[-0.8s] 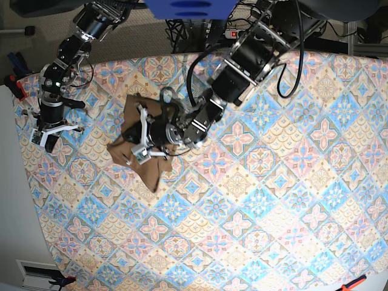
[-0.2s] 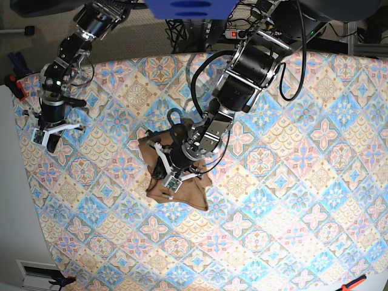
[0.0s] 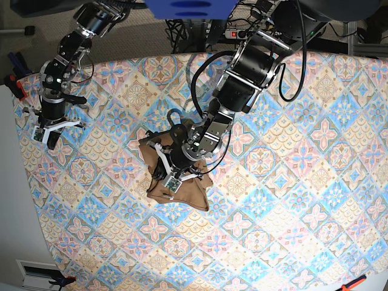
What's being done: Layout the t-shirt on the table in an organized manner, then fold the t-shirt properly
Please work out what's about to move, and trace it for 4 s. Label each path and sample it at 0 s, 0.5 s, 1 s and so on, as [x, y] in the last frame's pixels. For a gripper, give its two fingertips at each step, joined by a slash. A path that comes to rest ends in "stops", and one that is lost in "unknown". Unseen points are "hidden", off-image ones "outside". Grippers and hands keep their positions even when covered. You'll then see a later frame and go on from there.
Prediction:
robot's left gripper: [163, 179]/[163, 179] [149, 187]/[148, 187] [195, 157]/[194, 157] [246, 121]/[245, 120] [250, 62]/[249, 62] [259, 13]/[259, 13] [264, 15]/[263, 15] [275, 51]/[274, 51] [271, 46]/[270, 45]
robot's right gripper: [52, 138]/[52, 138] [51, 140]/[51, 140] [54, 132]/[54, 132] [63, 106]/[63, 106] [52, 69]/[52, 69] [70, 36]/[70, 36] [95, 37]/[95, 37] [109, 17]/[109, 17] [112, 22]/[112, 22]

